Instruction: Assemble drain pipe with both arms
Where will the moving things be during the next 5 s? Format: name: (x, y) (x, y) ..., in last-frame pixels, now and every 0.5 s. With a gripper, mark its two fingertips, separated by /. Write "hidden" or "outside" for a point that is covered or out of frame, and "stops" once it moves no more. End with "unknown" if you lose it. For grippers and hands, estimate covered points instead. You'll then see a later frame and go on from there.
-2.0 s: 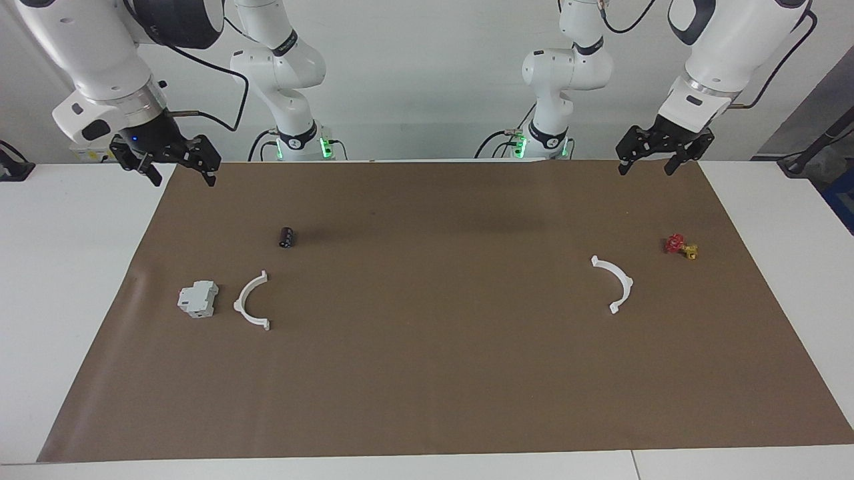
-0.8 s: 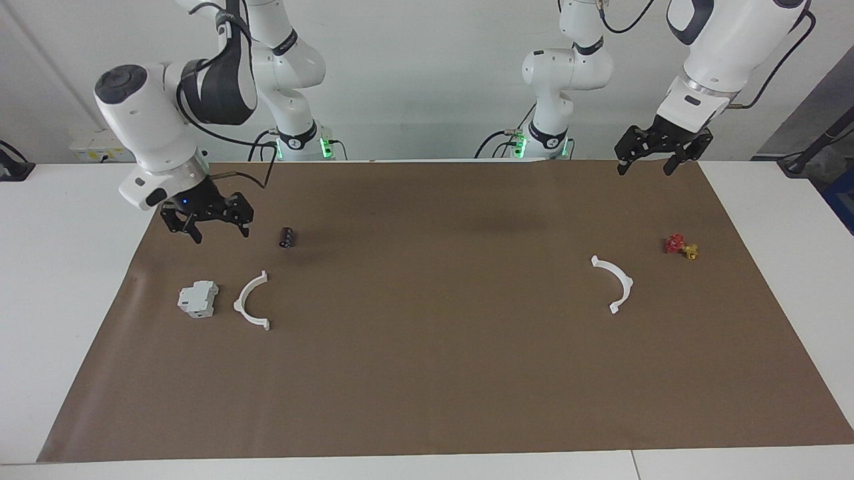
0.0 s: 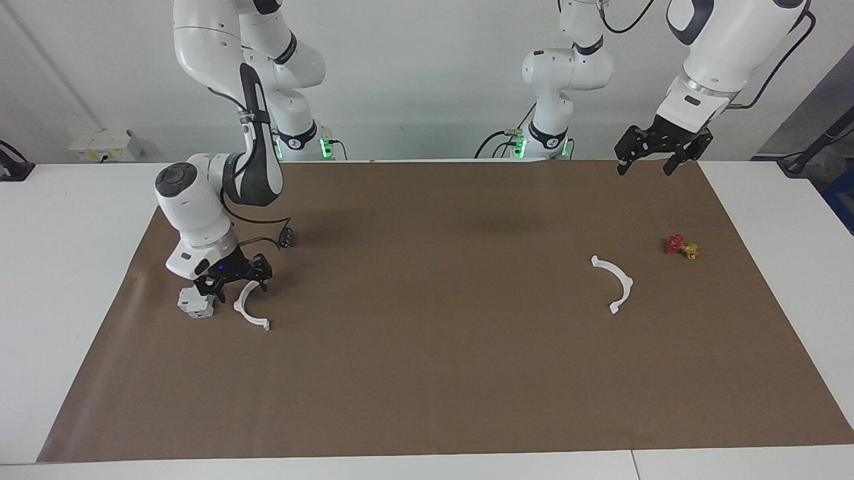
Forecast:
white half-ring pipe clamp: (251, 300) (251, 300) (260, 298) (306, 292) (370, 281) (404, 274) (424, 271) stops
robot's right gripper: (225, 300)/(263, 289) (231, 307)/(264, 296) (243, 308)/(252, 305) (291, 299)/(300, 297) (358, 281)/(366, 281) (391, 272)/(399, 272) (410, 273)/(418, 273) (396, 274)/(425, 273) (291, 254)/(332, 256) (200, 232)/(244, 236) (176, 185)/(225, 185)

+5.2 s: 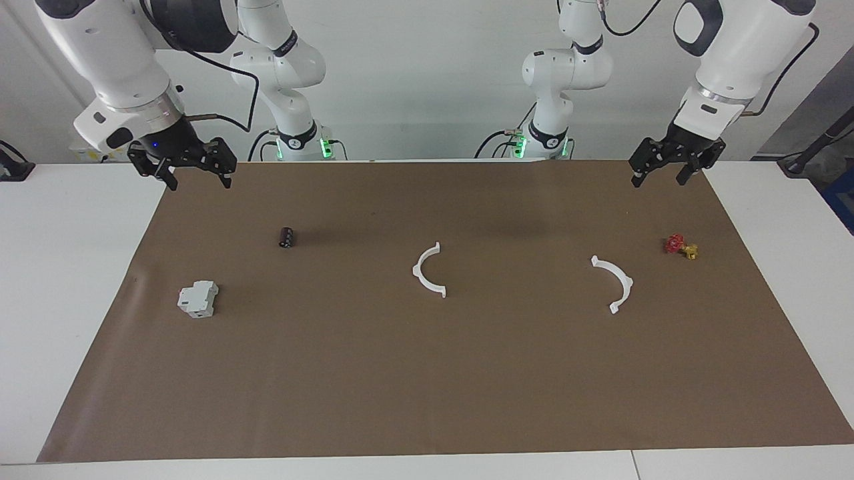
white half-ring pipe clamp: (615, 283) (615, 283) (615, 283) (615, 283) (615, 283) (613, 283) (603, 286) (554, 278) (485, 261) (477, 263) (467, 263)
robot's left gripper: (641, 183)/(683, 180) (633, 232)/(668, 225) (621, 266)/(652, 258) (616, 283)/(642, 270) (616, 284)/(642, 270) (617, 285)/(630, 278) (623, 283)/(625, 282) (560, 281)/(562, 280) (492, 257)/(494, 256) (484, 259)/(486, 258) (471, 260)/(473, 259)

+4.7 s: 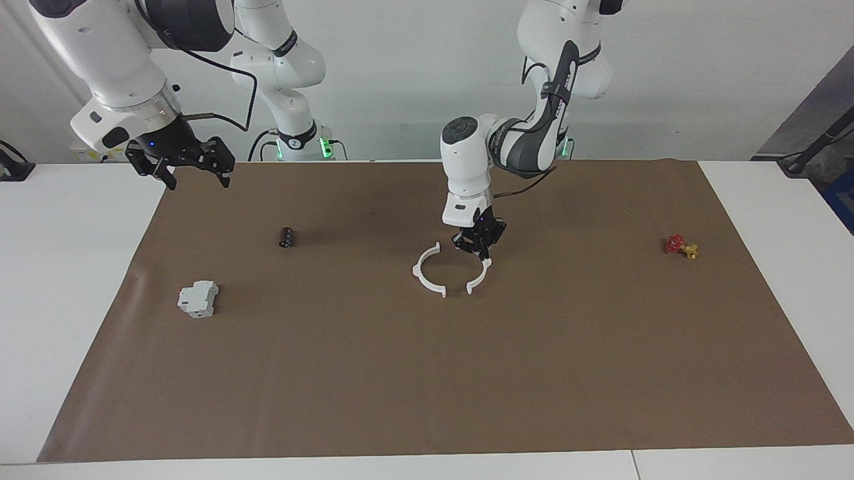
white half-ring pipe clamp: (476, 264) (462, 263) (460, 264) stops
robot's left gripper: (482, 260)/(485, 259) (467, 259)/(469, 258) (465, 260)/(468, 259) (464, 261)/(466, 260) (462, 262)/(465, 261) (461, 263)/(463, 262) (455, 266)/(469, 261) (449, 266)/(481, 253) (499, 245)/(536, 232) (612, 200)/(654, 196) (639, 193)/(682, 192)

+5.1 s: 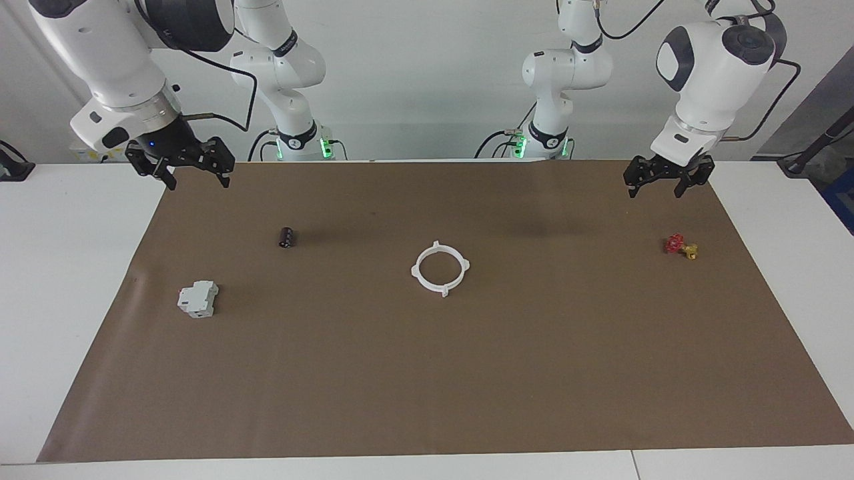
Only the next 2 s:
robot's left gripper: (636, 193)/(679, 192) (648, 159)/(692, 157) (682, 133)/(730, 129) (670, 176)/(714, 173) (674, 177)/(718, 174)

